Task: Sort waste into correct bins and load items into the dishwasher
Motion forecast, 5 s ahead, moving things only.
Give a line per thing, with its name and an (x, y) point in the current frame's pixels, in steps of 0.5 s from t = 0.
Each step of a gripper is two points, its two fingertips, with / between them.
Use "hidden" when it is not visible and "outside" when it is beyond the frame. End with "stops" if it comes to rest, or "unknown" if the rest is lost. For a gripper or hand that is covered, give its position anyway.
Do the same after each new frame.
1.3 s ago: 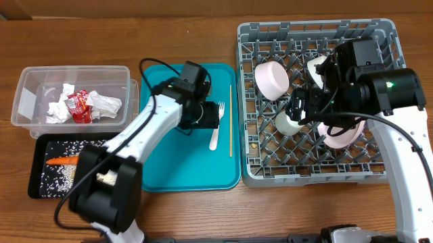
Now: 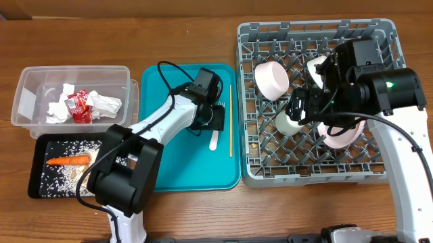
robot's left gripper: (208, 124)/(222, 124) (209, 122)/(217, 122) (210, 123)/(216, 122) (212, 124)/(214, 124) (214, 125)/(214, 125) (214, 125)/(214, 125) (213, 125)/(215, 125) (214, 124)/(215, 124) (217, 123)/(217, 123) (213, 122)/(220, 122) (186, 102)/(215, 100)
robot's right gripper: (287, 112)/(323, 117) (287, 112)/(323, 117) (287, 112)/(323, 117) (287, 112)/(323, 117) (287, 112)/(323, 117) (287, 112)/(323, 117) (287, 112)/(323, 117) (287, 112)/(323, 117) (287, 112)/(323, 117) (287, 112)/(323, 117) (281, 104)/(314, 110)

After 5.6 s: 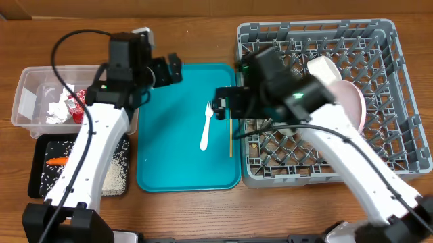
white plastic fork: (206, 126) (206, 126) (206, 126) (211, 129) (214, 132) (214, 132) (214, 132) (214, 131) (211, 129) (210, 128) hidden
robot's left gripper: (146, 68)/(178, 62) (117, 64)/(148, 52) stops
robot's right gripper: (213, 107)/(246, 106) (189, 124)/(221, 123) (200, 124)/(217, 125) (207, 123)/(207, 123) (208, 126)/(209, 126) (207, 122)/(215, 122) (207, 128)/(220, 132) (210, 128)/(215, 130) (211, 128)/(211, 128) (212, 130)/(212, 130) (210, 116)/(211, 116)

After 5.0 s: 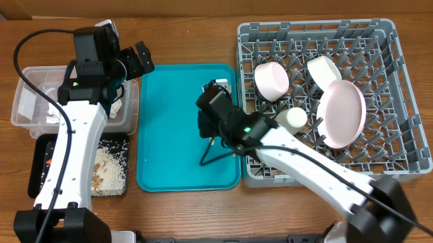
robot's right gripper: (210, 116)/(211, 116) (272, 108)/(272, 107) (317, 104)/(318, 104) (311, 111)/(316, 110) (304, 112)/(330, 110) (273, 96)/(305, 95) (228, 112)/(257, 107) (191, 135)/(221, 128) (201, 134)/(228, 132) (203, 124)/(227, 123) (205, 122)/(229, 120)

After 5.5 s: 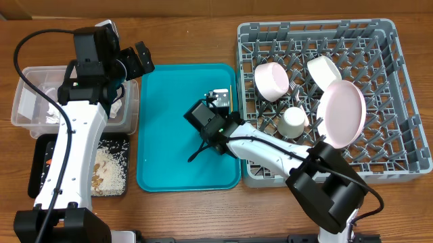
robot's right gripper: (210, 119)/(232, 118) (214, 115)/(233, 115) (218, 115)/(232, 115) (218, 119)/(229, 117) (220, 118)/(222, 118) (222, 119)/(222, 119) (226, 126)/(226, 126) (227, 126)/(228, 126) (231, 123)/(233, 122) (228, 123)/(232, 121) (222, 123)/(233, 118)

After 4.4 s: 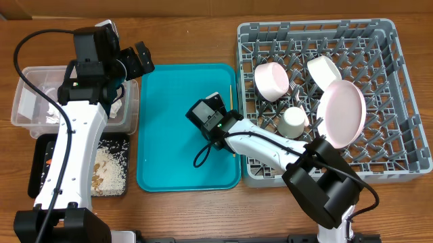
wooden chopstick: (232, 121) (232, 121) (232, 121) (232, 121) (231, 120) (227, 121) (220, 121) (214, 121) (208, 122) (207, 123) (210, 115)
robot's right gripper: (229, 123)/(231, 122) (224, 122)/(233, 118) (215, 123)/(234, 121) (215, 121)/(231, 121) (212, 122)/(231, 120) (214, 120)/(233, 116) (211, 121)/(228, 118) (211, 123)/(220, 122) (206, 129)/(214, 128) (209, 130)/(210, 130) (209, 130)/(209, 130)

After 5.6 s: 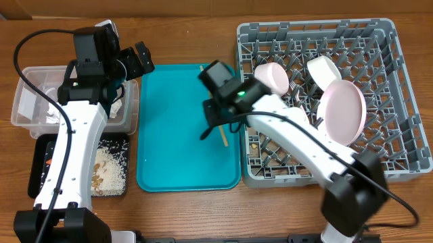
wooden chopstick: (214, 106) (277, 94) (316, 91) (315, 97) (315, 99) (314, 99) (305, 121) stops
robot's right gripper: (219, 114)/(219, 114) (282, 100)/(282, 100) (317, 98)/(317, 98) (316, 103)/(317, 103) (316, 103)/(317, 103) (317, 104)/(317, 104) (311, 105)/(322, 104) (304, 103)/(323, 101) (289, 101)/(323, 100) (289, 101)/(322, 100) (288, 96)/(322, 95)

